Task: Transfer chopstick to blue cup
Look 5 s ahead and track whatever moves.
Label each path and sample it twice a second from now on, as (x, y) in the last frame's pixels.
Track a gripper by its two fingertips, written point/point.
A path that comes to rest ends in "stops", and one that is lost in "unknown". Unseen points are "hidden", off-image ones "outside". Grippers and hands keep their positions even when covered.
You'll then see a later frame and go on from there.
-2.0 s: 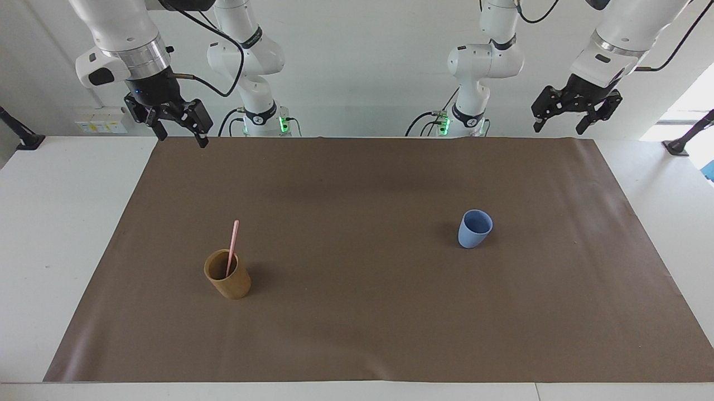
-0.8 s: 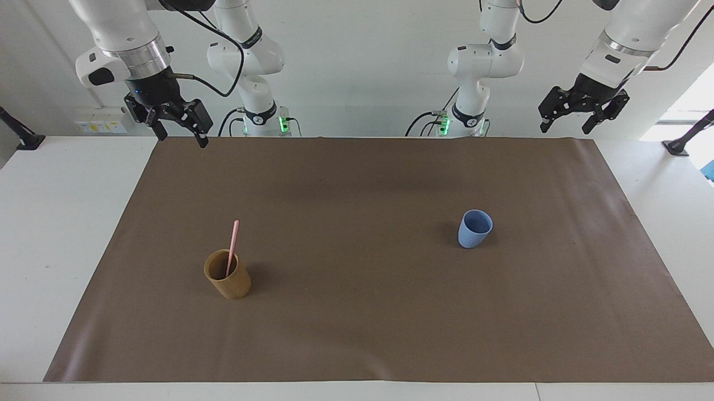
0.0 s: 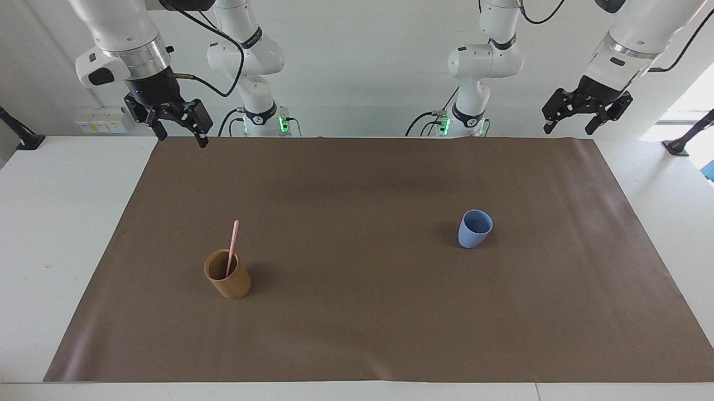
pink chopstick: (231, 255) (231, 255) (231, 255) (231, 255) (231, 255) (231, 255) (231, 255) (230, 255) (229, 249) (217, 215) (217, 195)
blue cup: (475, 228) (475, 228) (475, 228) (475, 228) (475, 228) (476, 228) (478, 228) (469, 221) (414, 206) (368, 224) (361, 231)
robot's left gripper: (549, 131)/(588, 131) (537, 150)/(575, 151) (515, 183)/(550, 183) (492, 206)/(525, 204) (476, 221)/(506, 220) (479, 227)/(501, 225) (489, 229)/(491, 229) (495, 217)/(496, 217) (425, 201)/(426, 201) (380, 220)/(381, 220) (372, 227)/(374, 226)
robot's right gripper: (165, 138)/(203, 144) (165, 138)/(203, 144) (159, 140)/(197, 147) (177, 159)/(216, 164) (201, 181)/(240, 185) (214, 209)/(249, 211) (227, 219)/(240, 219) (230, 224)/(239, 224) (230, 223)/(234, 223) (210, 171)/(215, 172) (205, 158)/(209, 158)

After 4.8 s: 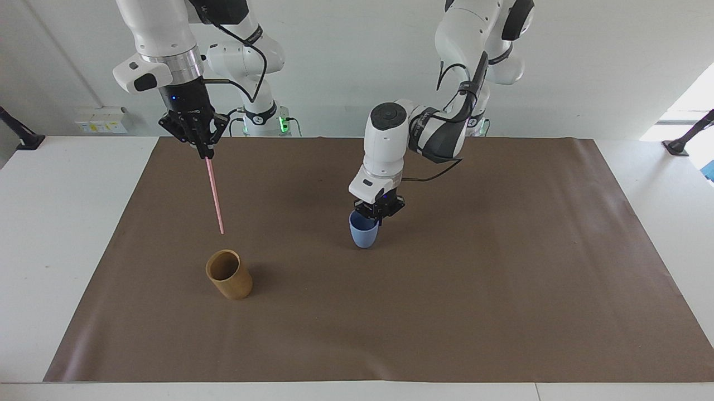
pink chopstick: (215, 195) (218, 195) (220, 193) (221, 192) (238, 187) (280, 184) (330, 191) (361, 198) (368, 204) (365, 210) (363, 213)
robot's left gripper: (376, 225)/(377, 225) (369, 230)/(371, 230) (373, 232)/(375, 232) (371, 232)/(379, 231) (370, 226)/(402, 220) (434, 200)/(470, 197) (492, 187)/(529, 185) (531, 173)/(568, 173) (542, 149)/(581, 149) (547, 134)/(587, 134) (550, 131)/(590, 131)
robot's right gripper: (206, 156)/(210, 156) (206, 158)/(210, 159) (208, 157)/(212, 157) (208, 156)/(212, 157) (214, 151)/(218, 151) (268, 147)/(272, 147) (322, 155)/(326, 156) (357, 165)/(361, 165) (365, 175)/(368, 175) (364, 182)/(367, 183) (354, 179)/(376, 183)

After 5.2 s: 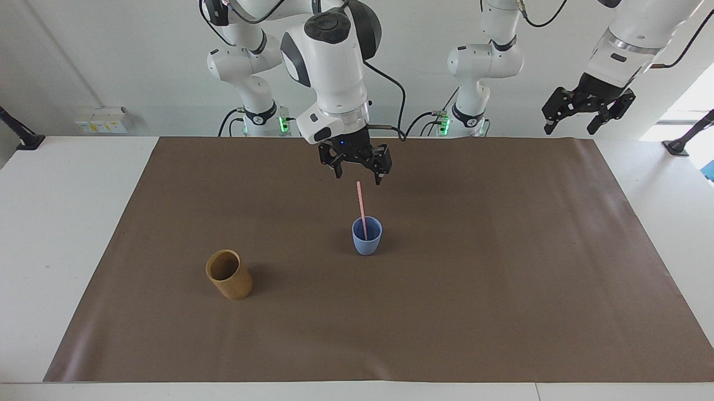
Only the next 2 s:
robot's right gripper: (342, 176)/(377, 182) (245, 163)/(284, 170) (195, 113)/(236, 119) (171, 112)/(210, 119) (178, 109)/(217, 115)

